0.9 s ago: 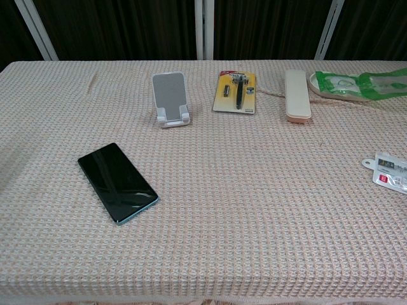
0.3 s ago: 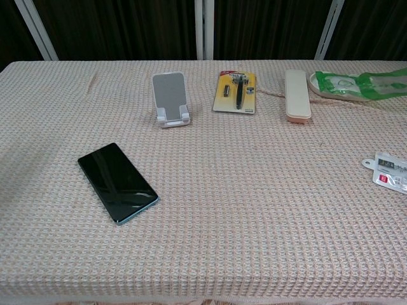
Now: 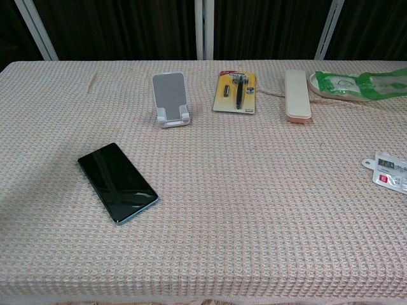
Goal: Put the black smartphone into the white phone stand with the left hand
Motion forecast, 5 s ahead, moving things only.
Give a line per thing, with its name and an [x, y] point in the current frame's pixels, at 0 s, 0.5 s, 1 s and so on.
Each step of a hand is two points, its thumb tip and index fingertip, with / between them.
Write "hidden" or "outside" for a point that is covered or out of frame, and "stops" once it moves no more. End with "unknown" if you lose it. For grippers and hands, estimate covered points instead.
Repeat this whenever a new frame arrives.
black smartphone: [118, 182] [118, 182] [118, 182] [118, 182] [118, 182] [115, 184] [114, 182] [120, 176] [114, 157] [104, 78] [138, 49]
silver and black robot hand: outside [69, 196]/[143, 149] [74, 191]/[147, 154] [78, 192]/[148, 160] [80, 190]/[141, 164] [82, 188]/[132, 167] [84, 186]/[131, 165] [89, 184]/[134, 158] [84, 166]/[128, 138] [72, 75]/[118, 59] [112, 41]/[156, 36]

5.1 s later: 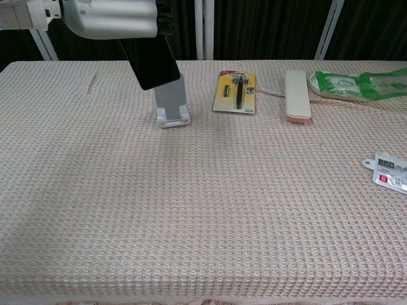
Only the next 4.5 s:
black smartphone: [147, 46] [162, 61] [173, 73] [167, 71] [171, 76] stops
silver and black robot hand: [122, 37]/[165, 34] [140, 56]/[184, 62] [152, 68]/[194, 79] [147, 67]/[188, 77] [149, 72]/[192, 80] [146, 76]/[188, 83] [148, 76]/[190, 83] [141, 71]/[211, 86] [70, 44]/[112, 25] outside

